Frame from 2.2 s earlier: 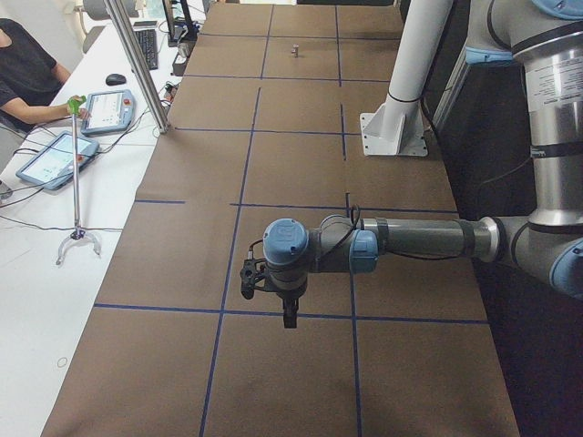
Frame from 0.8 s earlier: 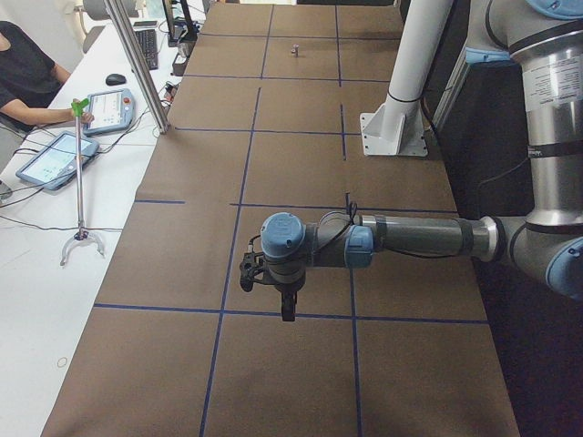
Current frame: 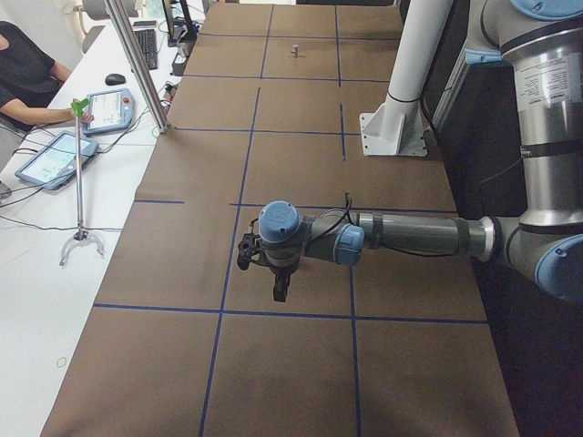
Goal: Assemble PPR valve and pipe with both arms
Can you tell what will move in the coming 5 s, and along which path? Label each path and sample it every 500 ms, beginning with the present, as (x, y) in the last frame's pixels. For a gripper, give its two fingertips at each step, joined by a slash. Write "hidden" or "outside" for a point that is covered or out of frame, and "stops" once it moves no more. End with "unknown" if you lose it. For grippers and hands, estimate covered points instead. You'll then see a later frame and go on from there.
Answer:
white and brass PPR valve: hidden (281, 244) (281, 244) (281, 244) (281, 244) (281, 244) (280, 244) (280, 243) (280, 243) (282, 205) (285, 165)
robot's left gripper: (284, 293)/(289, 263) (282, 260)/(285, 233) (277, 249)/(279, 225) (281, 247)/(283, 223) (282, 243)/(283, 227) (282, 243)/(283, 227) (281, 244)/(282, 228) (279, 244)/(280, 229) (278, 240)/(279, 231) (274, 215)/(275, 206) (276, 158)/(277, 151)

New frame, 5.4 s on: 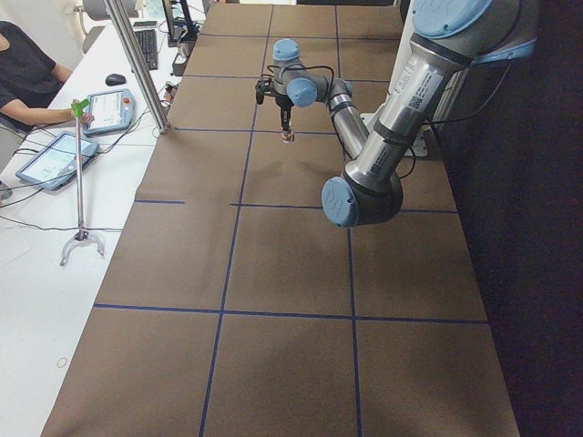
white and brass PPR valve: (287, 135) (288, 130) (289, 126) stops
robot's left gripper: (286, 131)/(286, 125) (284, 116)/(284, 110) (287, 116)/(287, 111) (289, 118)/(290, 113) (290, 120)/(290, 114) (290, 118)/(290, 107) (293, 111)/(294, 95) (294, 114)/(295, 99) stops
robot's right gripper: outside outside outside outside (305, 1)/outside (305, 3)/outside (301, 14)/(299, 7) (298, 33)/(296, 25) (297, 45)/(294, 37) (298, 52)/(294, 44) (298, 54)/(294, 47)

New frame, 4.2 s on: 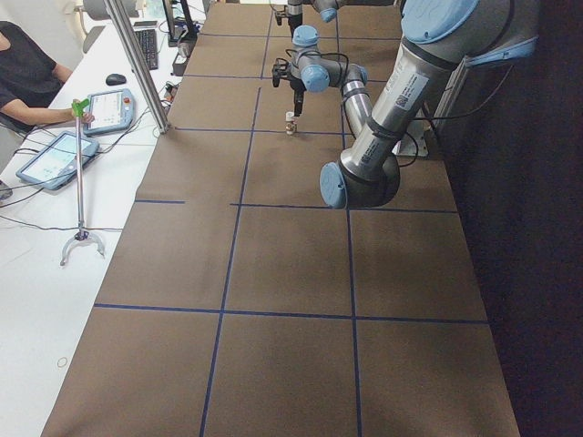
robot's left gripper: (296, 115)/(297, 99) (297, 117)/(297, 101) (297, 117)/(297, 101) (297, 117)/(297, 101) (297, 117)/(297, 100) (300, 120)/(300, 102) (303, 130)/(304, 113) (304, 140)/(304, 122) stops
robot's right gripper: (297, 48)/(294, 40) (298, 53)/(294, 45) (298, 55)/(295, 48) (297, 54)/(296, 50) (294, 54)/(292, 51) (289, 71)/(289, 69) (287, 92)/(288, 90) (284, 103)/(286, 101) (289, 109)/(291, 106) stops

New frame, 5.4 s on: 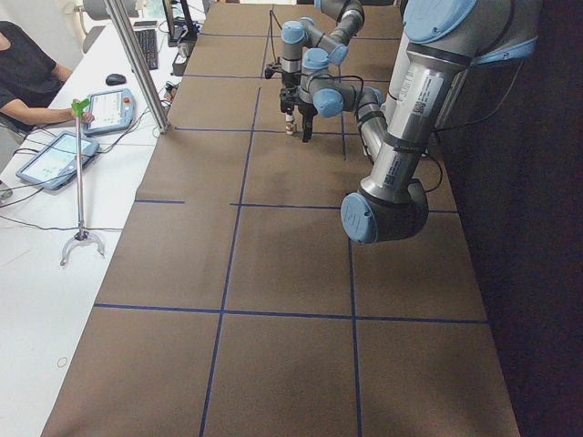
robot's left gripper: (305, 141)/(305, 124) (305, 141)/(305, 123) (305, 142)/(305, 124) (306, 151)/(307, 134) (299, 171)/(303, 153) (281, 201)/(292, 181) (268, 250)/(281, 226) (281, 297)/(292, 268) (289, 305)/(297, 273) (290, 306)/(297, 274) (290, 301)/(298, 269)
robot's right gripper: (290, 113)/(291, 110) (288, 115)/(293, 107) (286, 112)/(291, 104) (289, 81)/(294, 74) (294, 49)/(297, 42) (296, 18)/(295, 10) (303, 3)/outside stops

